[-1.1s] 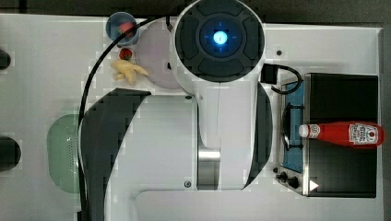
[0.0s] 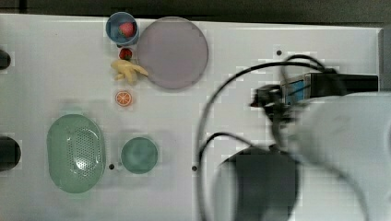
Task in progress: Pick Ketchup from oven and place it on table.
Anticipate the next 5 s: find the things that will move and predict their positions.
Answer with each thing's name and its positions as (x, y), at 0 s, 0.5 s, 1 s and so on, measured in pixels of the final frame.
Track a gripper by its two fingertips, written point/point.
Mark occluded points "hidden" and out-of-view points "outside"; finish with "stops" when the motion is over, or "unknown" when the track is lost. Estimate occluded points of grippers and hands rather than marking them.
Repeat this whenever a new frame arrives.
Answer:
red ketchup bottle: hidden (345, 134) (344, 134) (344, 135) (343, 132) (341, 122) (327, 115) hidden hidden hidden hidden
gripper: (284, 148)/(269, 107) (347, 158)/(349, 122) (372, 159)/(376, 123) (363, 151)/(366, 120) (350, 152)/(351, 124) (362, 144)/(362, 119) (304, 118)/(297, 91) (212, 98)/(197, 81) (213, 127)/(201, 114) (217, 132)/(204, 113) (209, 88)/(190, 64)

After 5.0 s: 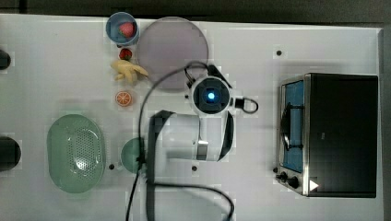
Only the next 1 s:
gripper: (210, 95)/(191, 71) (229, 82)/(205, 47) (235, 127)/(210, 92)

